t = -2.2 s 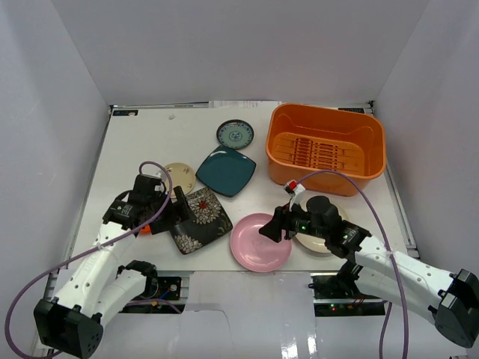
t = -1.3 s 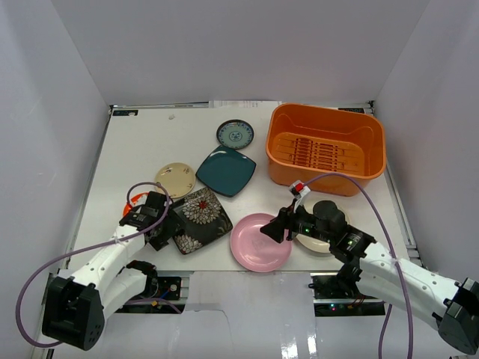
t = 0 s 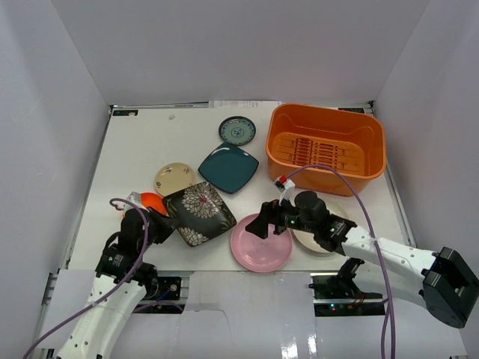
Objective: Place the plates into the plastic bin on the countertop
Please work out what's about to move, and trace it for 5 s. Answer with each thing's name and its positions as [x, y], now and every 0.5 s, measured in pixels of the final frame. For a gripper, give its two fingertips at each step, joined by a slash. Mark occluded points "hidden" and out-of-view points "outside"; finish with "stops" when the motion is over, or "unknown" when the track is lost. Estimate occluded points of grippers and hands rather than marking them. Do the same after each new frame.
black floral square plate: [199, 214] [214, 213] [229, 208] [252, 183] [310, 124] [316, 144] [309, 150] stops
teal square plate: [228, 168] [228, 168] [228, 168] [228, 168] [228, 168] [228, 168] [228, 168] [229, 169] [227, 178] [228, 193] [238, 204]
robot's left gripper: [177, 221]/[179, 220] [189, 218]/[191, 218] [200, 210]/[201, 210] [198, 191]/[207, 188] [196, 194]/[208, 187] [201, 199]/[212, 189] [207, 190]/[218, 179] [216, 181]/[218, 179] [207, 188]/[208, 187] [205, 199]/[206, 198] [215, 211]/[216, 210]
robot's right gripper: [245, 227]/[260, 219] [235, 207]/[251, 198] [246, 200]/[249, 198] [270, 178]/[270, 178] [335, 123]/[336, 123] [334, 145]/[335, 145] [327, 138]/[344, 147] [305, 152]/[323, 156] [257, 204]/[272, 199] [253, 208]/[268, 204] [258, 196]/[273, 193]

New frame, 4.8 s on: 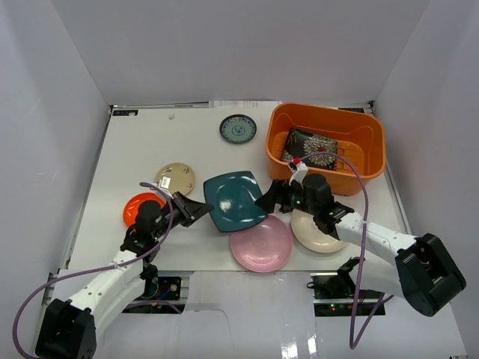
teal square plate: [236, 201] [244, 210] [281, 172] [323, 126] [320, 147] [320, 151] [321, 155] stops
pink round plate: [261, 242] [261, 242] [261, 242] [261, 242] [261, 242] [259, 238] [257, 234] [238, 215] [219, 190] [224, 189] [240, 190]
large cream round plate: [321, 225] [321, 225] [321, 225] [321, 225] [321, 225] [321, 225] [321, 225] [317, 224] [291, 206] [302, 158] [325, 150]
robot's left gripper: [212, 206]/[212, 206] [220, 213]/[220, 213] [211, 202]/[220, 199] [212, 220]/[224, 216] [221, 229]/[237, 228] [232, 227]/[241, 227] [232, 226]/[232, 226] [210, 215]/[210, 215] [188, 193]/[188, 193] [191, 192]/[191, 192] [207, 191]/[207, 191]
robot's right gripper: [256, 201]/[271, 198] [260, 202]/[264, 201] [279, 173]/[279, 173] [345, 123]/[345, 123] [339, 144]/[340, 144] [336, 139]/[353, 152] [298, 165]/[317, 167] [281, 228]/[296, 225] [270, 214]/[270, 214] [289, 131]/[289, 131] [297, 139]/[312, 137]

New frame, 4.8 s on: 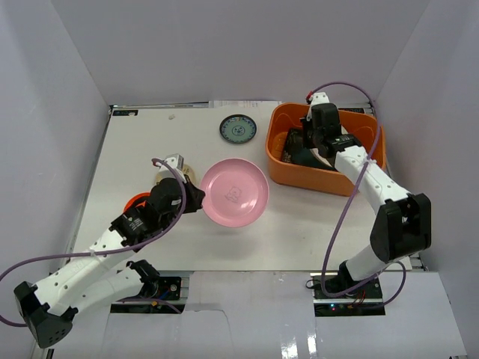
blue patterned round plate: [238, 129] [238, 129] [238, 129] [238, 129] [238, 129] [227, 125] [208, 117] [190, 115] [197, 141] [199, 151] [216, 144]
pink round plate: [234, 192] [249, 186] [260, 167] [303, 133] [320, 144] [320, 153] stops
large cream round plate: [327, 148] [321, 152] [320, 154] [320, 154] hidden hidden hidden hidden hidden hidden hidden
small beige round plate: [175, 180] [175, 180] [175, 180] [175, 180] [175, 180] [175, 180] [175, 180] [174, 181] [171, 181] [179, 173] [291, 124]
robot's left gripper: [203, 192]/[203, 192] [217, 186]/[217, 186] [230, 163]/[232, 163] [200, 142]/[218, 134] [210, 146]/[223, 137] [223, 133]/[224, 133] [206, 144]/[206, 144] [151, 121]/[151, 121] [175, 158]/[175, 158] [172, 154]/[172, 154] [190, 147]/[190, 147]
robot's right gripper: [305, 137]/[306, 137] [287, 141]/[310, 136] [284, 163]/[286, 163] [324, 130]/[326, 130] [335, 144]/[351, 152] [325, 151]/[342, 157] [250, 186]/[265, 182] [210, 195]/[221, 194] [182, 183]/[193, 185] [197, 176]/[197, 176] [320, 119]/[320, 119]

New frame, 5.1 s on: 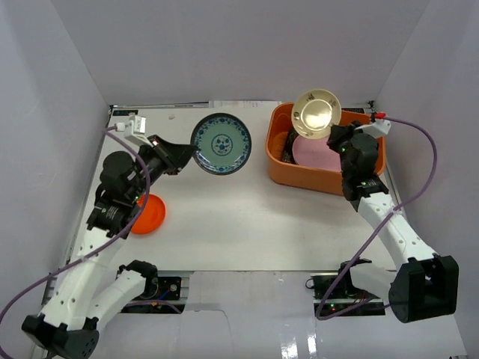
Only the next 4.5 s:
blue patterned round plate: [221, 144] [288, 141] [312, 151] [318, 154] [319, 155] [319, 155] [319, 155] [319, 155] hidden hidden
small beige round plate: [316, 114] [321, 151] stops
small orange round plate: [144, 213] [144, 213] [144, 213] [144, 213] [144, 213] [150, 211] [163, 207] [296, 120] [318, 152] [319, 155]
robot's left gripper: [196, 146]/[196, 146] [265, 138]/[265, 138] [300, 139]/[300, 139] [285, 130]/[308, 131] [160, 146]/[184, 145] [153, 180]/[178, 177] [149, 181]/[174, 178] [163, 181]/[189, 180] [178, 184]/[204, 186] [191, 184]/[216, 186]
robot's right gripper: [333, 126]/[333, 126] [340, 149]/[353, 158] [355, 134]/[363, 138] [302, 156]/[313, 157] [201, 209]/[214, 205] [154, 209]/[163, 208] [177, 199]/[178, 199] [318, 118]/[318, 118] [336, 153]/[348, 161] [339, 136]/[359, 143]

